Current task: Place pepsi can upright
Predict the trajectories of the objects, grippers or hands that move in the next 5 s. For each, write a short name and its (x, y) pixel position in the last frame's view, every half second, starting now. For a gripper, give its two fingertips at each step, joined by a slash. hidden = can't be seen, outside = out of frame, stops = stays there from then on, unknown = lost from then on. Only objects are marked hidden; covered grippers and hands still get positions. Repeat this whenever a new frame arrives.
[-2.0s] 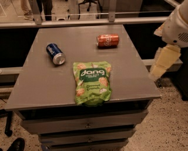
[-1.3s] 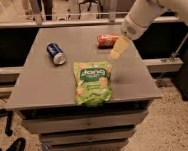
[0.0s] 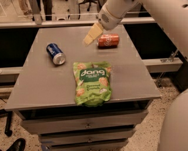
blue Pepsi can: (56, 54) (56, 54) (56, 54) (56, 54) (56, 54) (56, 54) (56, 54) (57, 53) (59, 52) (60, 50) (59, 48)
robot gripper: (84, 45)/(109, 28) (69, 44)/(97, 31) (54, 42)/(85, 34) (42, 43)/(76, 37) (38, 48)/(71, 38) (35, 53)/(68, 40) (37, 57)/(69, 42) (42, 58)/(68, 43) (51, 57)/(65, 46) (52, 55)/(64, 45) (50, 50)/(64, 42)

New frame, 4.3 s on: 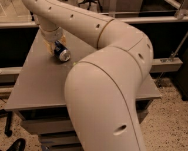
blue Pepsi can: (60, 51) (59, 49) (59, 46) (58, 43) (56, 39) (55, 36) (55, 35) (59, 34) (61, 36) (63, 39) (66, 42)
robot gripper: (52, 56)/(65, 46) (51, 52)/(64, 43) (50, 47)/(63, 41) (48, 43)/(58, 36) (46, 39)/(55, 32) (45, 36)/(53, 29) (45, 35)/(54, 28) (50, 35)/(57, 27) (53, 38)/(60, 28) (56, 42)/(63, 31) (59, 45)/(65, 33)

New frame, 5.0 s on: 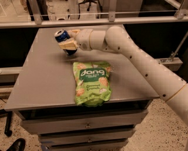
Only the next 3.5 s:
blue Pepsi can: (66, 42) (68, 44) (70, 45) (71, 46) stops
robot gripper: (59, 45)/(65, 33) (61, 47)/(68, 35) (64, 48)/(71, 36) (65, 50)/(76, 37) (65, 55)/(82, 37) (68, 58)/(90, 35) (74, 57)/(97, 34) (83, 56)/(111, 31)

